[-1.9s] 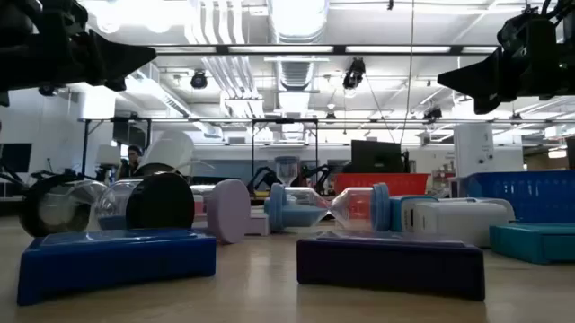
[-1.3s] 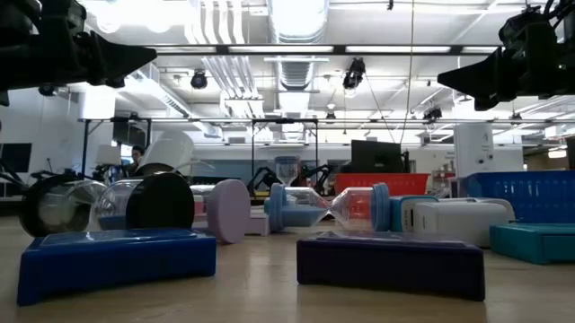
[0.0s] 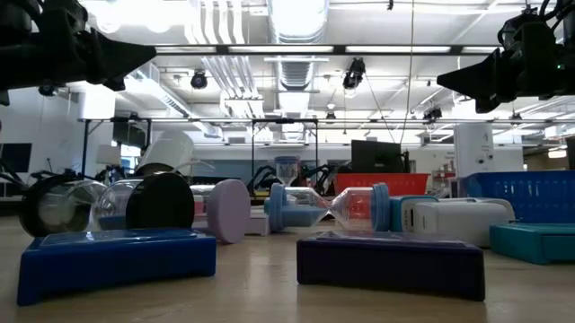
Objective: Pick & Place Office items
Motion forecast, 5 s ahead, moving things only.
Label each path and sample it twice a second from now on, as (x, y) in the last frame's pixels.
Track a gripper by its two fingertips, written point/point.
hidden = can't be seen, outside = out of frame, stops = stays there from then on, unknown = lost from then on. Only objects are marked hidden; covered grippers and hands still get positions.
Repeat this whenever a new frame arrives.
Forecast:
small blue hourglass: (287, 186) (287, 186) (287, 186) (287, 186) (287, 186) (287, 186) (287, 186) (287, 186) (287, 186) (286, 177) (281, 140)
robot's left gripper: (156, 52)/(155, 52) (157, 55)/(157, 55) (157, 54)/(157, 53) (157, 56)/(157, 56) (158, 61)/(158, 60) (159, 66)/(159, 66) stops
robot's right gripper: (436, 81)/(436, 81) (433, 89)/(433, 89) (404, 76)/(404, 79) (332, 56)/(335, 59) (296, 98)/(297, 101) (282, 132)/(280, 139) (285, 152)/(284, 157) (287, 165)/(286, 168) (285, 164)/(284, 167) (285, 164)/(284, 165) (284, 89)/(283, 97)

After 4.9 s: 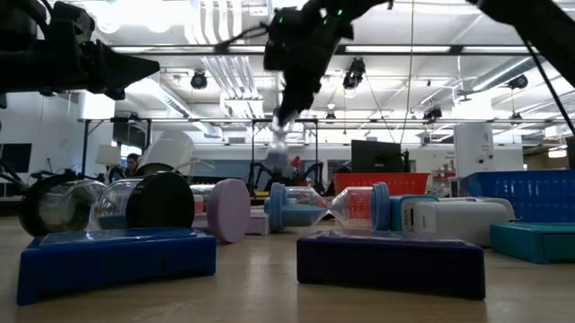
small blue hourglass: (281, 140) hidden hidden hidden (452, 0) (454, 4) (463, 31) (476, 71) (490, 110) (490, 141) (488, 169)
robot's right gripper: (282, 109)/(282, 116) outside outside outside outside outside/(461, 14) (471, 18)/(465, 35) (481, 69)/(482, 79) (486, 95)/(486, 102) (476, 124)/(476, 127) (477, 151)/(479, 152)

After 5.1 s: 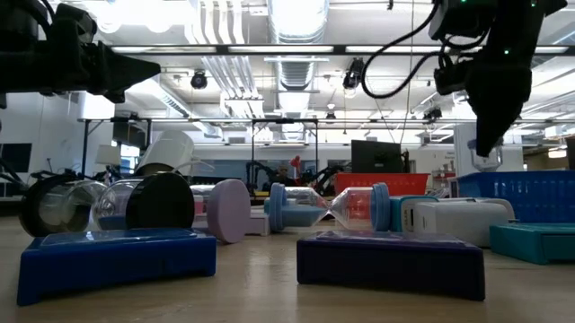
robot's left gripper: (160, 69)/(160, 69) (160, 69)/(160, 68) (160, 69)/(160, 68) (160, 69)/(160, 69) (160, 70)/(160, 69) (161, 74)/(161, 73) (162, 81)/(161, 80) (162, 78)/(161, 78) (162, 78)/(161, 77) (161, 69)/(161, 69) (161, 70)/(161, 70)
robot's right gripper: (480, 156)/(481, 156) (476, 167)/(479, 166) (478, 170)/(482, 167) (474, 145)/(477, 145) (420, 28)/(415, 44) (437, 3)/(437, 3) (453, 27)/(453, 27) (456, 26)/(455, 26) (451, 32)/(451, 32) (437, 47)/(437, 47) (457, 60)/(457, 60)

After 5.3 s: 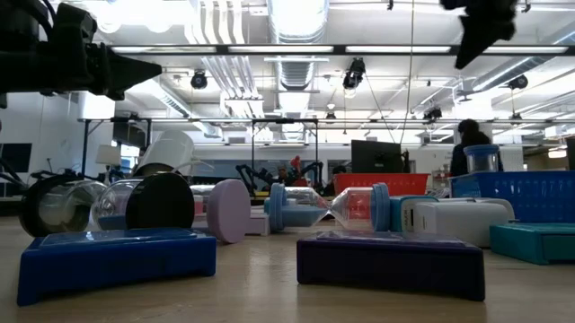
robot's right gripper: (454, 70)/(454, 70) (423, 101)/(425, 103) (424, 135)/(433, 136) (426, 149)/(439, 150) (440, 167)/(453, 167) (443, 175)/(455, 175) (447, 176)/(459, 175) (451, 179)/(463, 177) (450, 186)/(462, 185) (453, 186)/(456, 186) (442, 181)/(443, 181)

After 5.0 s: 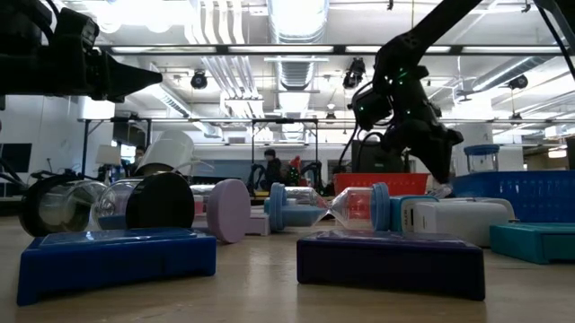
small white box: hidden hidden hidden hidden hidden hidden hidden hidden (376, 98) (398, 82) (421, 66)
robot's right gripper: (442, 181)/(443, 181) (429, 180)/(429, 181) (421, 182)/(418, 186) (429, 195)/(425, 194) (438, 206)/(431, 204) (437, 214)/(431, 211) (432, 205)/(428, 204) (407, 163)/(407, 164) (366, 75)/(367, 87) (403, 29)/(398, 47) (427, 53)/(417, 68)

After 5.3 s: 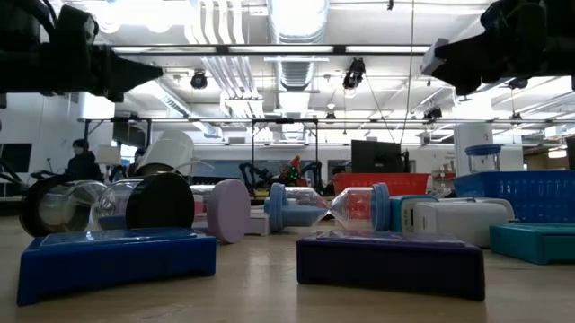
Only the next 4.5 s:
small white box: (435, 57) (414, 53) (394, 50) (374, 47) (376, 40) (380, 29) (379, 29) (380, 28) (377, 20) hidden
robot's left gripper: (162, 71)/(162, 70) (182, 58)/(182, 57) (254, 46)/(255, 45) (317, 32)/(317, 39) (353, 1)/(350, 38) (379, 10)/(376, 51) (379, 17)/(378, 47) (381, 25)/(379, 46) (376, 17)/(375, 37) outside
robot's right gripper: (434, 54)/(422, 67) (431, 45)/(418, 57) (384, 40)/(373, 51) (374, 41)/(359, 59) (378, 34)/(361, 56) (383, 24)/(363, 47) (382, 24)/(362, 47) (383, 25)/(361, 50) (387, 21)/(363, 45) (393, 49)/(378, 66)

